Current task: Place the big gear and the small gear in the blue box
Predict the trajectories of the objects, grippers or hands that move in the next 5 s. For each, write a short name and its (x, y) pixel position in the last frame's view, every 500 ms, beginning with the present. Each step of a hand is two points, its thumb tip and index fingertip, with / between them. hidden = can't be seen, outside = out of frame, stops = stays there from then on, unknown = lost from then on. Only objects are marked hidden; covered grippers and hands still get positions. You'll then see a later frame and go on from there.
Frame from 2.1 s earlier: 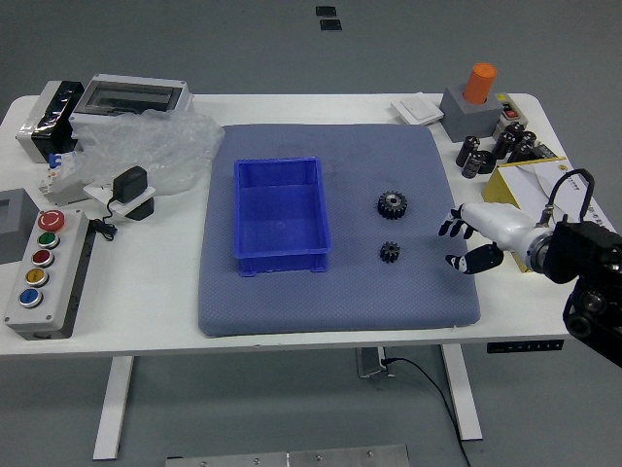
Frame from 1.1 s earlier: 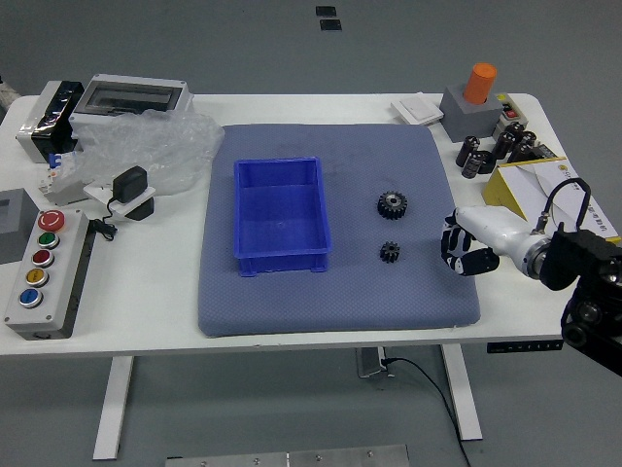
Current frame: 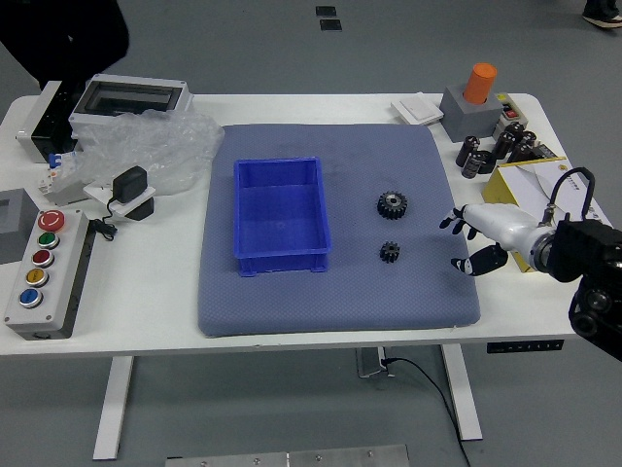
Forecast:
white and black robot hand: (452, 262)/(441, 227) (464, 229)/(454, 191) (468, 211)/(463, 173) (476, 197)/(472, 156) (442, 204)/(438, 163) (405, 224)/(402, 188) (390, 252)/(384, 217) (386, 260)/(380, 227) (386, 261)/(382, 231) (387, 263)/(384, 236) (387, 263)/(385, 243)

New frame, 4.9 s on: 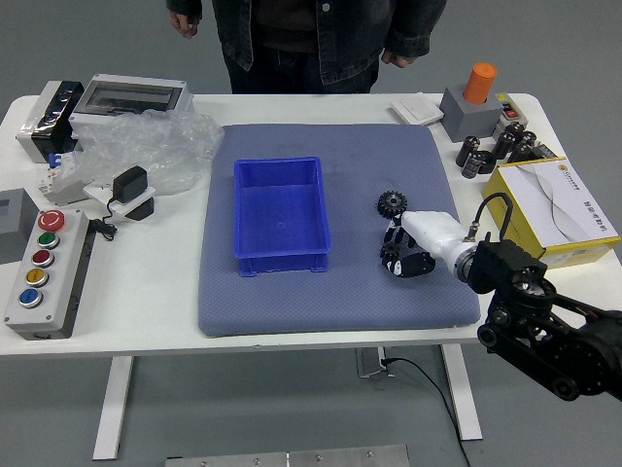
small black gear: (390, 252) (391, 254) (397, 258) (395, 253) (393, 243) (389, 221) (359, 184) (305, 178) (276, 211) (277, 249) (277, 249)
white and black robot hand: (387, 264)/(385, 242) (388, 263)/(386, 244) (393, 267)/(390, 248) (394, 262)/(390, 243) (395, 253)/(391, 233) (392, 230)/(387, 210) (365, 196)/(356, 174) (312, 191)/(301, 167) (283, 215)/(274, 186) (291, 219)/(288, 169) (344, 208)/(345, 166)

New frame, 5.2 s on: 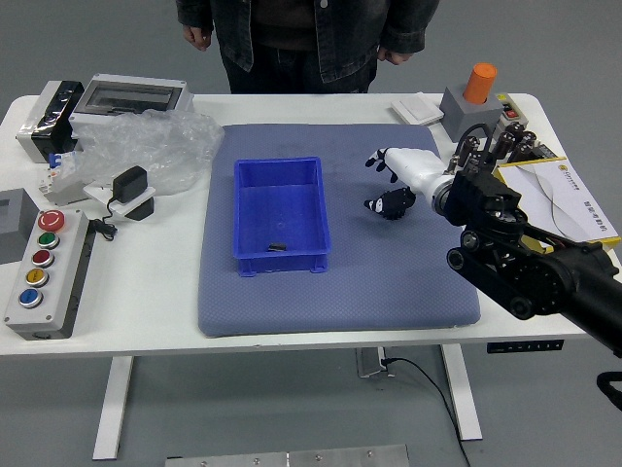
big black gear: (392, 204) (392, 204) (393, 204) (387, 206) (388, 198) (383, 177) (339, 157) (282, 180) (277, 217) (284, 222) (284, 222)
white and black robot hand: (365, 203)/(367, 165) (389, 211)/(389, 182) (388, 214)/(392, 191) (381, 217)/(384, 193) (381, 208)/(385, 184) (377, 188)/(381, 161) (334, 170)/(335, 139) (280, 186)/(278, 150) (275, 203)/(281, 152) (325, 202)/(340, 143) (415, 213)/(429, 171)

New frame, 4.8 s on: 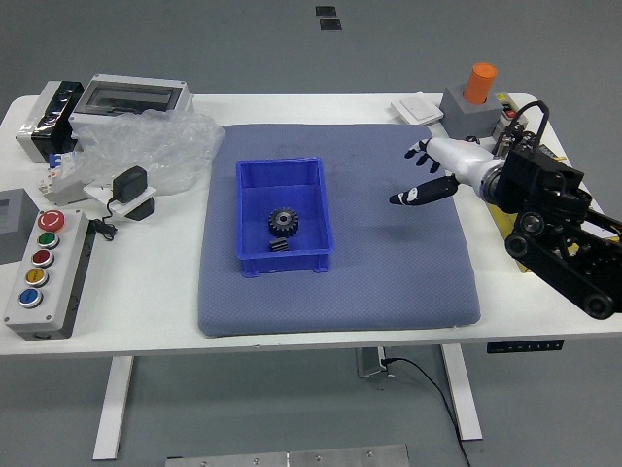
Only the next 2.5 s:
white and black robot hand: (391, 200)/(406, 157) (452, 232)/(464, 194) (461, 227)/(466, 208) (470, 212)/(467, 208) (476, 206)/(472, 199) (481, 194)/(479, 169)

